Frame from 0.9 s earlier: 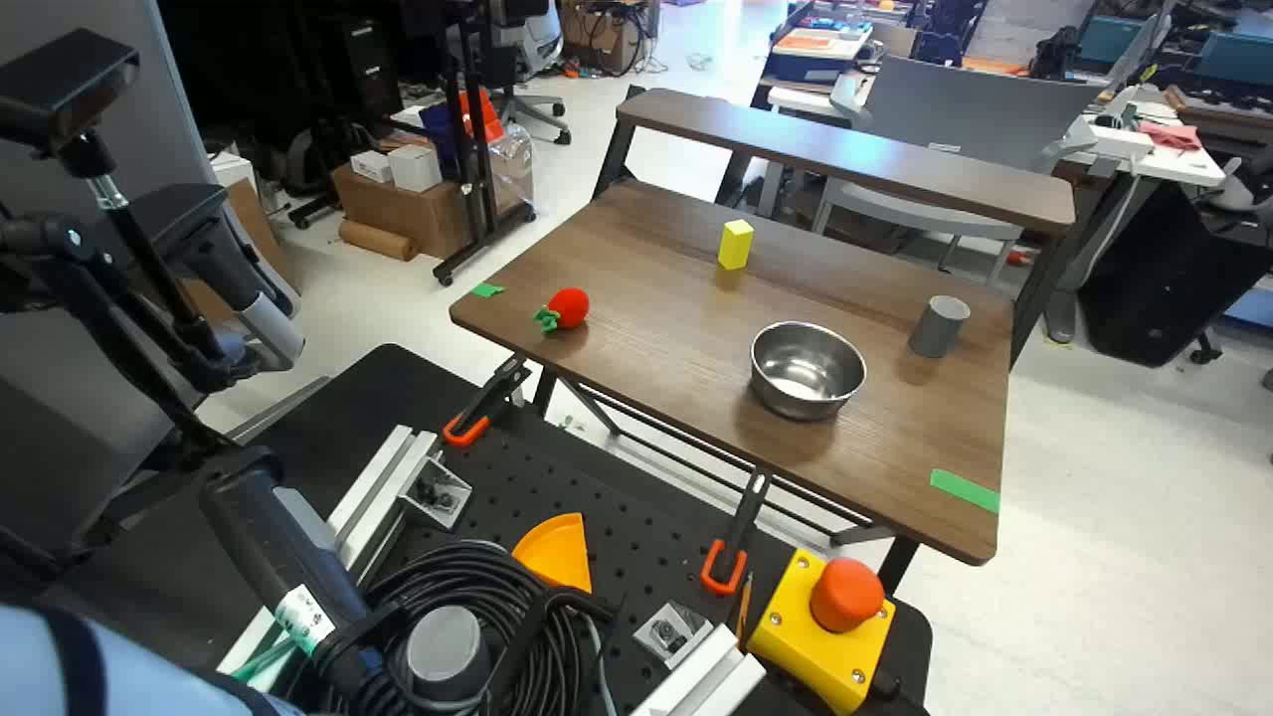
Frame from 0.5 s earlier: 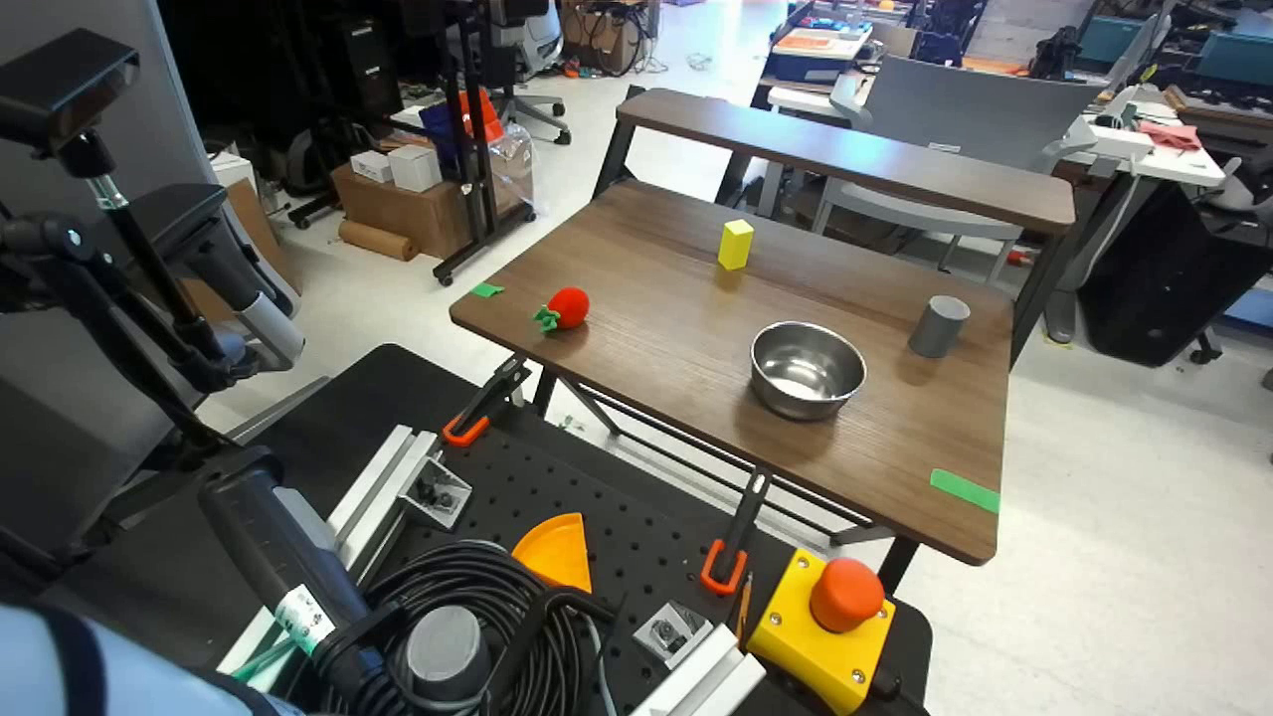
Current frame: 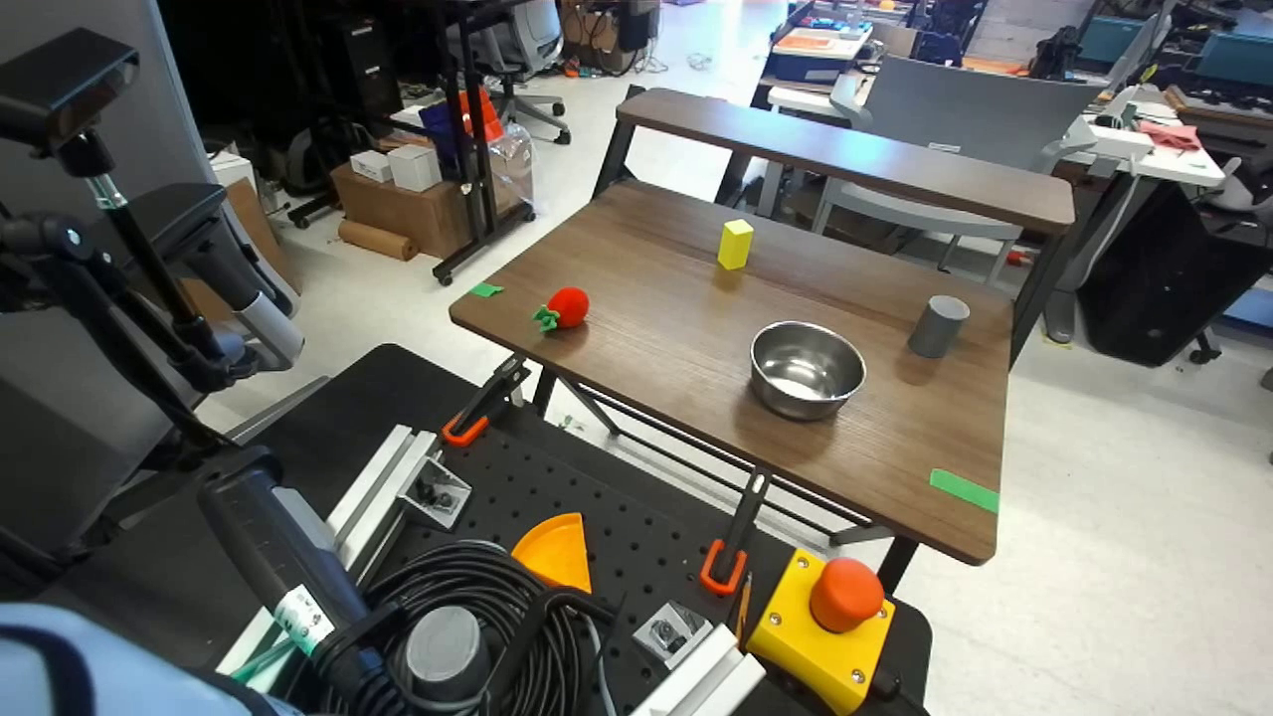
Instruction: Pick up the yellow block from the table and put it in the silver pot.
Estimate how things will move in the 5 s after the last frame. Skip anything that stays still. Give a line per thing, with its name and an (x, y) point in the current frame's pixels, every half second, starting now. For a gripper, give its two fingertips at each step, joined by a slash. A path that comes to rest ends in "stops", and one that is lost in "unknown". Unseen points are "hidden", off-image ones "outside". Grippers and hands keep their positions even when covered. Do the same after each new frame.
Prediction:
yellow block: (736, 245) (736, 245) (736, 245) (736, 245) (736, 245) (734, 243) (744, 229) (760, 208) (784, 211) (830, 276) (838, 305)
gripper: (635, 46)/outside (788, 123)/(743, 77) (788, 200)/(753, 162) (753, 219)/(720, 190) (755, 236)/(723, 211) (745, 248)/(729, 237) (732, 216)/(721, 207) (745, 168)/(731, 159) (808, 217)/(784, 207) (853, 287)/(824, 272) (855, 314)/(830, 297)

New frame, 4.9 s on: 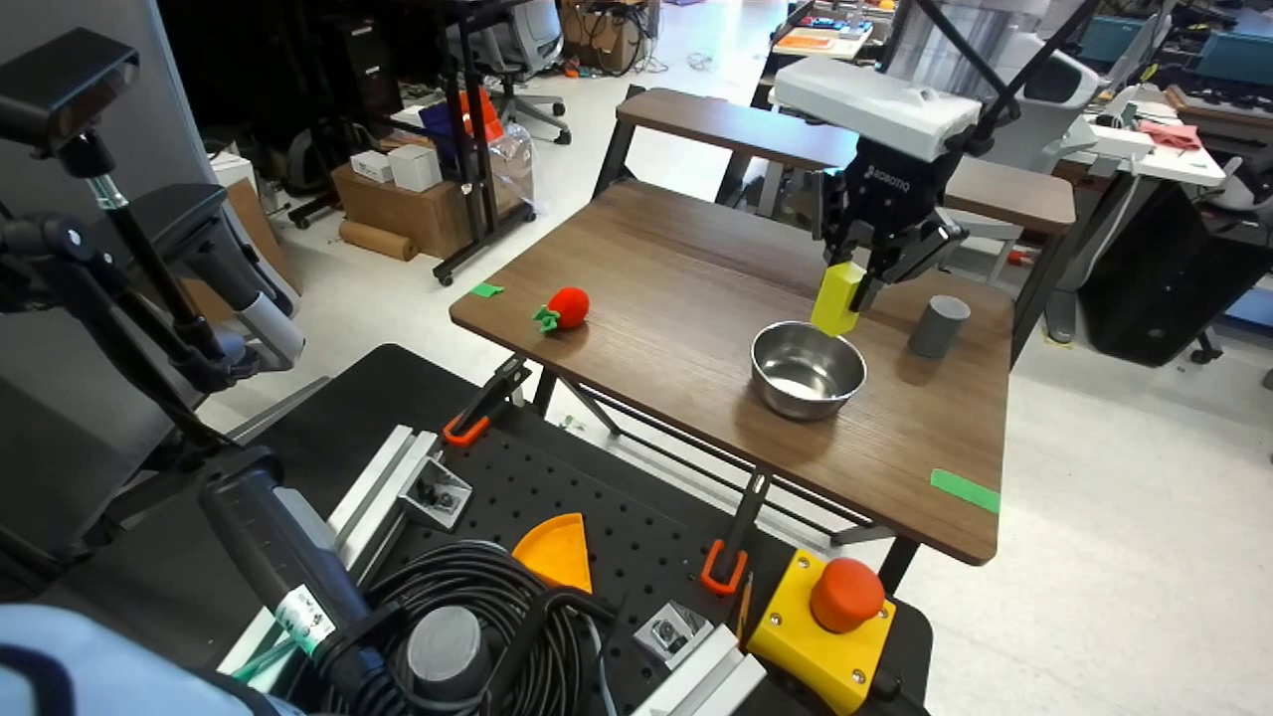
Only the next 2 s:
yellow block: (839, 298) (828, 347) (818, 356) (807, 362) (800, 366)
gripper: (858, 309)/(832, 292) (843, 355)/(823, 338) (818, 375)/(799, 358) (822, 368)/(798, 348) (838, 370)/(787, 328)

